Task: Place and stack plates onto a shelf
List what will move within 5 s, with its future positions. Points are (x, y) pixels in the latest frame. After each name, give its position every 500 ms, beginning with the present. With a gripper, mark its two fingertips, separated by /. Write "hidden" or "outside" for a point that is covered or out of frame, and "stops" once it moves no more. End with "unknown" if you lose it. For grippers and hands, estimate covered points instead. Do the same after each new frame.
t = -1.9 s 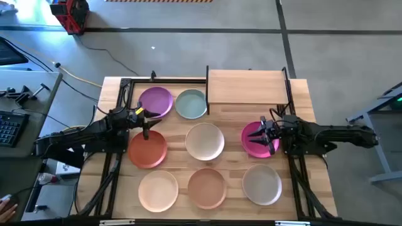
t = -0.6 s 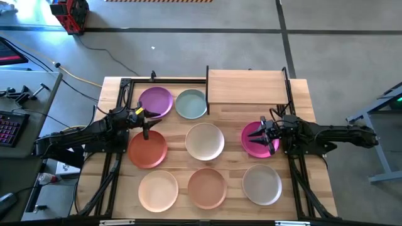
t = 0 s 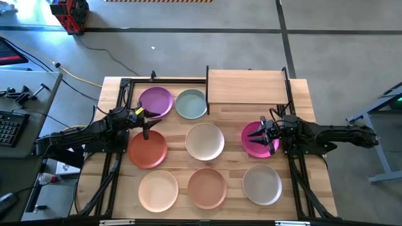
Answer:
robot's left gripper: (161, 116)/(162, 120) (161, 115)/(162, 120) (161, 116)/(162, 119) (161, 115)/(162, 118) (158, 105)/(159, 106) (151, 95)/(152, 96) (141, 79)/(141, 81) (154, 83)/(155, 85) (167, 116)/(168, 118) (169, 132)/(170, 132) (174, 130)/(175, 132)
robot's right gripper: (249, 141)/(248, 137) (249, 141)/(248, 137) (249, 141)/(248, 137) (249, 140)/(248, 137) (248, 132)/(247, 129) (259, 123)/(257, 119) (261, 113)/(260, 109) (256, 115)/(256, 112) (247, 121)/(248, 117) (244, 122)/(245, 118) (232, 133)/(231, 129)

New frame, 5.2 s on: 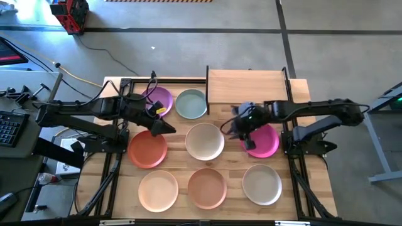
cream plate: (205, 142) (205, 142) (205, 142) (205, 142) (207, 137) (206, 133) (204, 130) (214, 116) (232, 95) (250, 74) (260, 70)
robot's left gripper: (175, 129)/(176, 131) (176, 127)/(177, 129) (176, 127)/(177, 129) (176, 127)/(177, 129) (176, 127)/(177, 129) (176, 127)/(177, 129) (176, 126)/(177, 129) (176, 122)/(178, 125) stops
robot's right gripper: (229, 140)/(227, 136) (224, 151)/(222, 148) (223, 156)/(220, 152) (222, 155)/(219, 152) (220, 151)/(220, 151) (216, 153)/(216, 153) (214, 144)/(214, 144) (224, 127)/(224, 127) (242, 90)/(242, 90) (258, 79)/(258, 79) (261, 95)/(261, 95)

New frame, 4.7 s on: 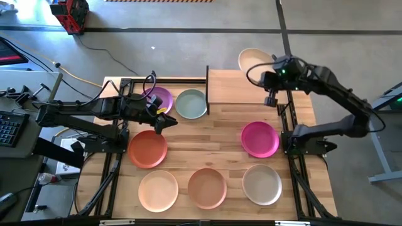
cream plate: (258, 66) (261, 73) (264, 80) (266, 84) stops
robot's left gripper: (176, 120)/(178, 123) (176, 119)/(178, 121) (176, 118)/(178, 121) (176, 118)/(178, 121) (172, 118)/(174, 121) (163, 107)/(167, 110) (163, 109)/(167, 112) (162, 113)/(165, 115) (160, 114)/(164, 117) (160, 117)/(160, 117) (163, 118)/(163, 118)
robot's right gripper: (258, 84)/(258, 84) (260, 98)/(260, 98) (262, 99)/(262, 99) (263, 101)/(263, 100) (262, 99)/(263, 97) (262, 89)/(263, 86) (263, 90)/(264, 87) (263, 90)/(264, 87) (263, 90)/(264, 87) (264, 91)/(265, 88) (259, 92)/(260, 90)

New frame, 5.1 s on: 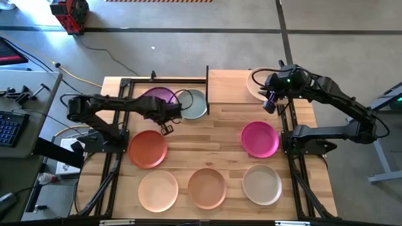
purple plate: (159, 104) (169, 101) (179, 97) (188, 94) (192, 94) (196, 94) (198, 94) (199, 95) (202, 94) (209, 92) (215, 91)
robot's left gripper: (164, 117)/(164, 117) (170, 112)/(170, 112) (173, 109)/(173, 109) (174, 108)/(174, 108) (178, 106)/(177, 106) (182, 106)/(182, 106) (184, 107)/(184, 108) (184, 106)/(184, 107) (185, 104)/(183, 107) (184, 103)/(183, 108) (183, 101)/(183, 106)
robot's right gripper: (258, 92)/(259, 89) (249, 93)/(251, 91) (230, 91)/(233, 88) (216, 94)/(219, 91) (213, 96)/(216, 93) (215, 93)/(217, 91) (217, 94)/(217, 94) (217, 94)/(217, 94) (217, 95)/(217, 95) (222, 93)/(222, 93) (234, 89)/(234, 89)

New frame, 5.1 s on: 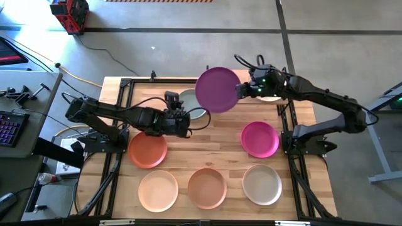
purple plate: (218, 90) (240, 82) (257, 83) (263, 80) (268, 79) (268, 81) stops
robot's left gripper: (183, 101)/(183, 106) (182, 99)/(183, 104) (179, 89)/(180, 94) (175, 82)/(176, 87) (174, 81)/(176, 85) (174, 81)/(176, 85) (175, 83)/(177, 88) (176, 84)/(177, 89) (191, 99)/(192, 104) (193, 115)/(194, 120) (176, 130)/(179, 134)
robot's right gripper: (237, 89)/(237, 89) (261, 83)/(261, 83) (276, 84)/(276, 84) (281, 85)/(281, 85) (281, 89)/(281, 89) (283, 88)/(283, 88) (283, 87)/(286, 89) (284, 88)/(287, 90) (268, 100)/(270, 101) (262, 115)/(264, 116) (254, 126)/(256, 126)

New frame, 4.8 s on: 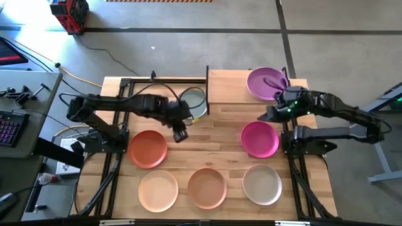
red-orange plate: (148, 149) (148, 149) (148, 149) (147, 149) (146, 149) (145, 147) (151, 143) (164, 135) (179, 123) (191, 115) (193, 112)
robot's left gripper: (183, 124)/(185, 129) (170, 139)/(173, 142) (164, 145)/(168, 147) (163, 151)/(167, 154) (162, 153)/(165, 155) (160, 154)/(163, 156) (165, 155)/(165, 155) (166, 151)/(166, 151) (172, 141)/(172, 141) (178, 127)/(178, 127) (180, 126)/(180, 126)
robot's right gripper: (257, 120)/(259, 120) (249, 131)/(251, 131) (246, 133)/(248, 132) (246, 133)/(248, 132) (245, 133)/(247, 132) (244, 132)/(247, 131) (244, 132)/(247, 131) (243, 132)/(245, 130) (236, 123)/(239, 121) (222, 117)/(224, 116) (217, 112)/(220, 111)

